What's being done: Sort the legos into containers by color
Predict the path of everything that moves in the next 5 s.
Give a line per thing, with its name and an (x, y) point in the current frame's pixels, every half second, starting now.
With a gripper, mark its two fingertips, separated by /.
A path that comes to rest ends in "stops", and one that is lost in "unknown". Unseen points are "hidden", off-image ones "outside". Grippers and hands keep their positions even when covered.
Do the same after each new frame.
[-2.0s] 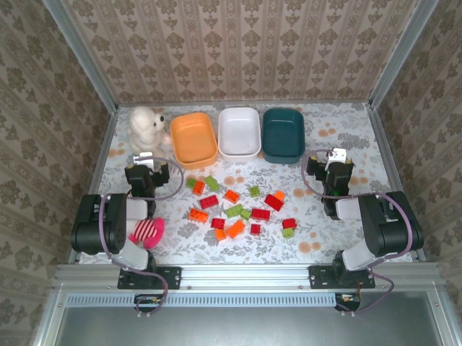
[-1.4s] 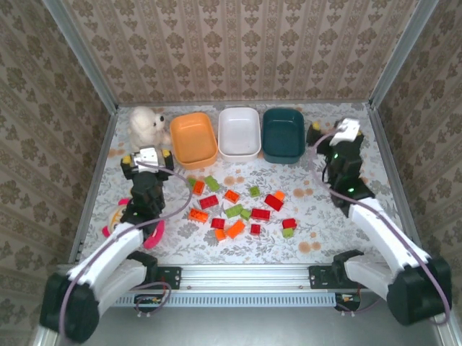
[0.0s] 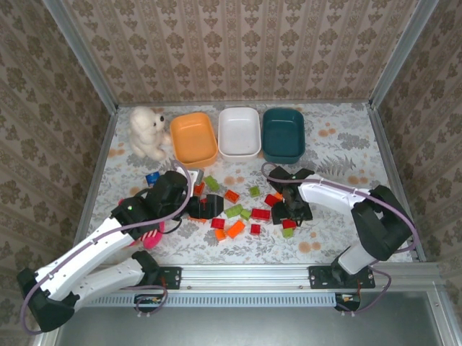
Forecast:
small red lego brick: (289, 223) (289, 223) (289, 198) (285, 155) (281, 143) (282, 146) hidden hidden hidden hidden hidden
robot's left gripper: (198, 198)/(221, 202) (199, 198)/(222, 202) (202, 197)/(225, 201) (203, 165)/(226, 160) (199, 157)/(222, 151) (190, 165)/(213, 158) (173, 190)/(186, 178) (182, 189)/(191, 175) (186, 186)/(194, 174) (186, 190)/(194, 180) (186, 188)/(191, 182)
robot's right gripper: (280, 222)/(300, 220) (281, 223)/(296, 221) (284, 211)/(294, 211) (280, 141)/(290, 143) (277, 139)/(286, 141) (273, 128)/(289, 131) (249, 149)/(265, 147) (249, 176)/(263, 174) stops

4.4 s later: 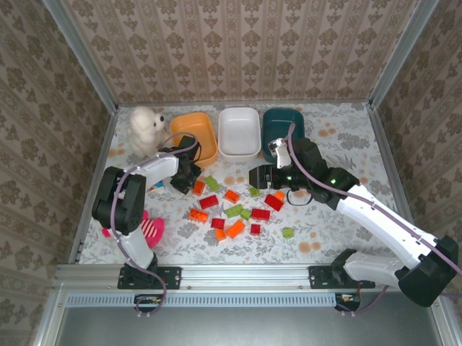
small green lego brick: (191, 182) hidden hidden hidden (195, 145) stops
small orange lego brick: (279, 195) (279, 195) (279, 195) (279, 195) (279, 195) (279, 195) (279, 195) (280, 195) (278, 184) hidden (238, 144)
robot's left gripper: (186, 189)/(193, 178) (187, 189)/(192, 183) (184, 161)/(190, 156) (191, 141)/(197, 138) (192, 149)/(202, 144) (187, 137)/(204, 129) (195, 161)/(214, 156) (188, 168)/(207, 164) (189, 175)/(207, 171) (182, 179)/(201, 173) (175, 183)/(193, 177)
robot's right gripper: (248, 176)/(263, 175) (248, 177)/(262, 175) (246, 172)/(260, 170) (240, 166)/(254, 165) (249, 173)/(264, 173) (272, 181)/(290, 190) (276, 189)/(289, 199) (276, 193)/(284, 199) (268, 167)/(275, 170) (232, 134)/(239, 136) (235, 141)/(244, 144)

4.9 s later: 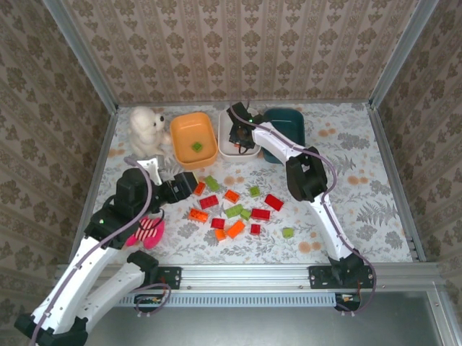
long orange lego brick: (198, 215) (198, 215) (198, 215) (198, 215) (198, 215) (203, 199) (219, 150) (230, 141) (230, 145) (231, 148) (231, 150)
robot's left gripper: (176, 182)/(194, 176) (172, 188)/(191, 181) (170, 199)/(187, 189) (180, 221)/(192, 206) (189, 222)/(197, 206) (190, 217)/(193, 210) (220, 140)/(228, 137) (227, 137)/(234, 137) (226, 144)/(233, 144) (224, 143)/(236, 144) (187, 131)/(205, 125)
robot's right gripper: (236, 139)/(243, 142) (231, 130)/(245, 135) (236, 112)/(252, 115) (240, 186)/(255, 183) (245, 188)/(259, 184) (245, 189)/(260, 185) (267, 168)/(283, 169) (270, 166)/(285, 168) (271, 165)/(286, 168) (269, 165)/(284, 168) (221, 194)/(239, 187)

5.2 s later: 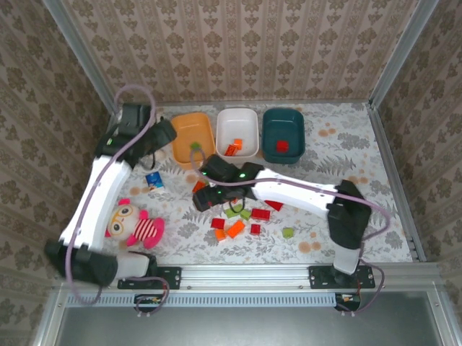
long red lego brick: (209, 202) (209, 202) (209, 203) (227, 190) (272, 157) (277, 150) stops
robot's left gripper: (150, 143)/(169, 132) (137, 191)/(156, 180) (138, 196)/(156, 186) (150, 195)/(166, 185) (187, 181)/(204, 175) (195, 174)/(212, 170) (193, 176)/(210, 172) (225, 186)/(240, 190) (278, 223)/(285, 238) (285, 226)/(290, 240) (286, 230)/(289, 238)
robot's right gripper: (201, 202)/(221, 192) (196, 203)/(219, 195) (200, 205)/(219, 199) (205, 192)/(221, 187) (274, 143)/(290, 146) (271, 147)/(285, 150) (267, 149)/(285, 154) (275, 132)/(294, 137) (307, 164)/(323, 171) (314, 176)/(329, 182) (312, 175)/(327, 182)

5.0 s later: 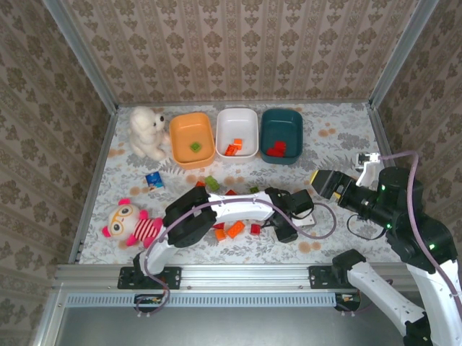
robot's left gripper: (286, 230)/(289, 238) (288, 219)/(291, 224) (229, 148)/(234, 150) (199, 154)/(204, 153) (201, 154)/(206, 153) (197, 152)/(209, 150) (153, 159)/(168, 149) (137, 201)/(153, 191) (135, 212)/(152, 204) (138, 212)/(154, 204) (155, 203)/(170, 197)
robot's right gripper: (312, 175)/(327, 182) (309, 172)/(323, 179) (279, 152)/(293, 157) (239, 164)/(256, 166) (238, 163)/(255, 165) (230, 175)/(248, 174) (198, 192)/(218, 188) (188, 193)/(206, 195) (192, 190)/(206, 193) (196, 186)/(203, 187) (220, 149)/(228, 150)

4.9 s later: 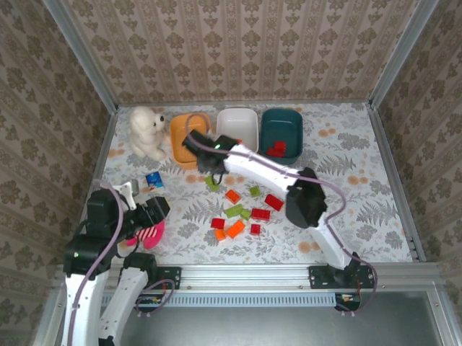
robot's left gripper: (151, 208)/(166, 202) (184, 191)/(199, 189) (194, 187)/(210, 186) (192, 186)/(209, 185) (188, 182)/(205, 181) (203, 184)/(217, 185) (235, 186)/(251, 186) (242, 192)/(258, 189) (247, 194)/(258, 191) (244, 183)/(251, 182) (197, 146)/(203, 143)
robot's right gripper: (209, 166)/(216, 166) (243, 141)/(250, 142) (240, 148)/(246, 150) (236, 151)/(248, 154) (234, 120)/(247, 123) (259, 163)/(273, 163) (280, 200)/(296, 201) (282, 203)/(305, 202) (282, 203)/(305, 202) (281, 203)/(304, 203) (260, 199)/(282, 197)

